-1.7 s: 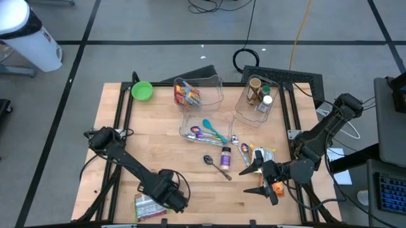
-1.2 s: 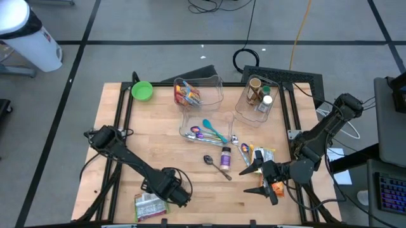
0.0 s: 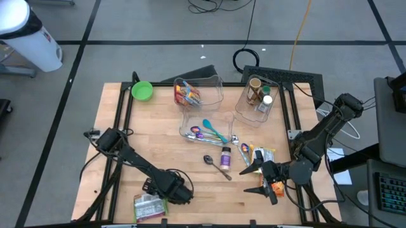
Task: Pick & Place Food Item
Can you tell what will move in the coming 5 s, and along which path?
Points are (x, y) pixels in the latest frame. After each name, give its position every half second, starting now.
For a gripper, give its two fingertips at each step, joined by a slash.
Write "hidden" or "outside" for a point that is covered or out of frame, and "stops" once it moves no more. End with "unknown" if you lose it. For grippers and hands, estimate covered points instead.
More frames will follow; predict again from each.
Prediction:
green and pink snack packet: (150, 206) (150, 207) (151, 207) (154, 206) (167, 191) (165, 176) (180, 158) (195, 137) (195, 112) (193, 94) (195, 87)
robot's left gripper: (151, 196)/(165, 201) (155, 196)/(165, 199) (159, 197)/(162, 198) (161, 197)/(161, 198) (168, 182)/(168, 182) (169, 167)/(169, 167) (182, 152)/(182, 152) (196, 131)/(196, 131) (197, 104)/(197, 104) (196, 85)/(196, 85) (202, 77)/(202, 77)
robot's right gripper: (244, 191)/(240, 175) (244, 191)/(240, 175) (244, 190)/(240, 175) (243, 191)/(239, 177) (244, 192)/(239, 176) (241, 188)/(237, 172) (234, 178)/(232, 162) (227, 155)/(226, 144) (222, 134)/(223, 124) (222, 118)/(223, 113) (223, 112)/(223, 112)

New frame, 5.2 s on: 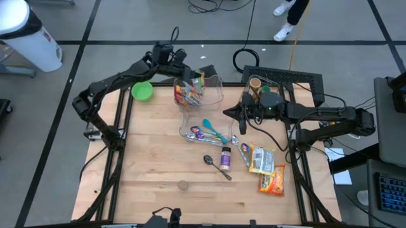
green and pink snack packet: (196, 84) (202, 84) (202, 84) (202, 87) (200, 91) stops
robot's left gripper: (201, 76)/(201, 76) (201, 73)/(201, 73) (204, 74)/(204, 74) (206, 78)/(206, 78) (204, 84)/(204, 84) (200, 86)/(200, 86) (197, 86)/(197, 86) (194, 86)/(195, 86) (193, 85)/(196, 86) (191, 79)/(196, 81) (186, 71)/(188, 73)

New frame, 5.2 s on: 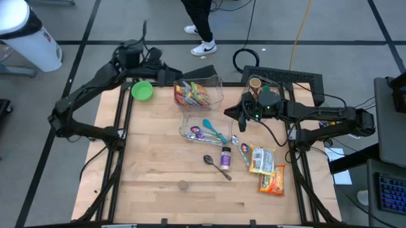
robot's left gripper: (182, 73)/(184, 76) (186, 107)/(183, 113) (191, 140)/(189, 148) (201, 143)/(199, 152) (204, 139)/(202, 147) (205, 134)/(204, 142) (205, 134)/(204, 142) (205, 134)/(204, 142) (202, 142)/(200, 150) (194, 149)/(193, 157) (187, 156)/(187, 164)

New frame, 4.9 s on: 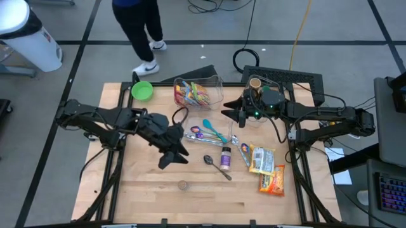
robot's left gripper: (189, 155)/(188, 163) (184, 164)/(184, 173) (182, 172)/(183, 181) (179, 183)/(182, 189) (171, 182)/(174, 189) (167, 161)/(171, 167) (157, 134)/(159, 141) (164, 159)/(165, 165) (162, 171)/(161, 178) (169, 164)/(167, 176) (170, 164)/(168, 179)
robot's right gripper: (221, 111)/(223, 105) (220, 120)/(219, 114) (225, 149)/(220, 140) (229, 169)/(224, 158) (226, 158)/(223, 147) (222, 145)/(222, 134) (223, 156)/(222, 144) (210, 166)/(212, 154) (205, 161)/(208, 150) stops

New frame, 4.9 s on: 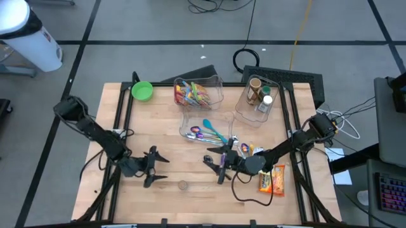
small brown spice jar: (183, 185) (183, 185) (183, 184) (186, 183) (187, 182) (187, 182) (187, 182) (186, 180) (181, 170) (182, 164) (187, 164)
robot's left gripper: (170, 164)/(167, 179) (174, 169)/(172, 184) (181, 179)/(177, 194) (185, 178)/(182, 192) (188, 175)/(187, 190) (192, 178)/(191, 192) (191, 177)/(190, 191) (190, 178)/(190, 186) (185, 174)/(182, 182) (188, 168)/(185, 174) (189, 170)/(187, 177)
robot's right gripper: (203, 161)/(207, 150) (203, 164)/(206, 152) (203, 163)/(206, 151) (202, 164)/(205, 152) (202, 161)/(205, 149) (201, 160)/(204, 148) (201, 160)/(204, 148) (202, 160)/(205, 148) (202, 170)/(203, 158) (199, 173)/(196, 162) (196, 174)/(193, 163)

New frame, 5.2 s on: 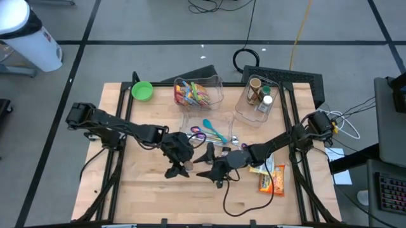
robot's left gripper: (192, 170)/(189, 177) (194, 168)/(191, 175) (196, 165)/(193, 172) (195, 162)/(192, 169) (193, 163)/(190, 169) (190, 162)/(188, 169) (190, 167)/(187, 174) (191, 168)/(188, 175) (192, 167)/(189, 173) (195, 167)/(192, 173) (195, 166)/(192, 172)
robot's right gripper: (196, 174)/(193, 163) (196, 176)/(193, 164) (197, 177)/(194, 165) (201, 182)/(197, 170) (200, 180)/(197, 168) (200, 176)/(197, 164) (197, 171)/(194, 159) stops

